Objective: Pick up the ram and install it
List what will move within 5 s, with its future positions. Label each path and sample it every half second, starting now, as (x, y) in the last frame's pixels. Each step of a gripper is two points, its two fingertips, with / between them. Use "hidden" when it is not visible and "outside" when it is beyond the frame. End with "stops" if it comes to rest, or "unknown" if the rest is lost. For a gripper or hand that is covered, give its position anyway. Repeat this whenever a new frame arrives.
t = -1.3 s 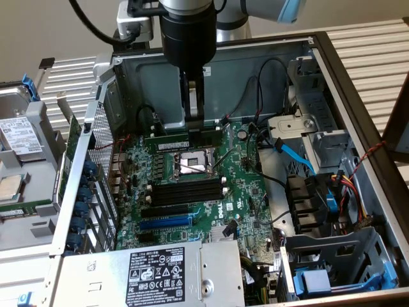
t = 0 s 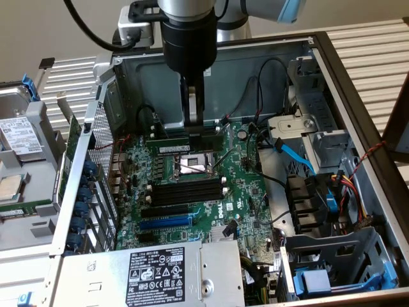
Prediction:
green RAM stick: (184, 145) (185, 150) (186, 154) (187, 158) (187, 161) (186, 164) (186, 166) (185, 168) stops
black robot gripper: (196, 145)/(196, 141) (197, 149)/(196, 146) (197, 153)/(196, 150) (197, 157)/(197, 154) (197, 160)/(196, 157) (196, 163)/(196, 159) (196, 165)/(195, 162) (195, 168)/(194, 165) stops

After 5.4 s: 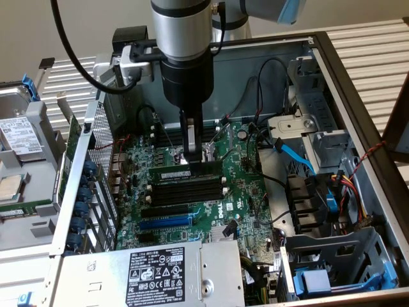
green RAM stick: (186, 171) (186, 173) (187, 175) (187, 177) (187, 179) (187, 180) (187, 181) stops
black robot gripper: (196, 171)/(195, 168) (196, 173)/(195, 170) (196, 175)/(195, 171) (196, 177)/(196, 173) (196, 179)/(196, 176) (196, 180)/(196, 177) (196, 181)/(196, 177) (196, 181)/(196, 178) stops

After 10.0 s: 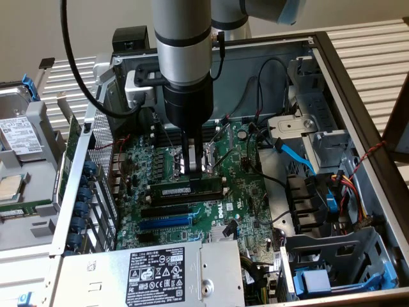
black robot gripper: (196, 188)/(195, 185) (196, 189)/(195, 184) (196, 190)/(195, 183) (196, 191)/(195, 182) (196, 191)/(195, 182) (196, 189)/(195, 180) (195, 187)/(195, 178) (195, 186)/(194, 177) (195, 186)/(194, 177) stops

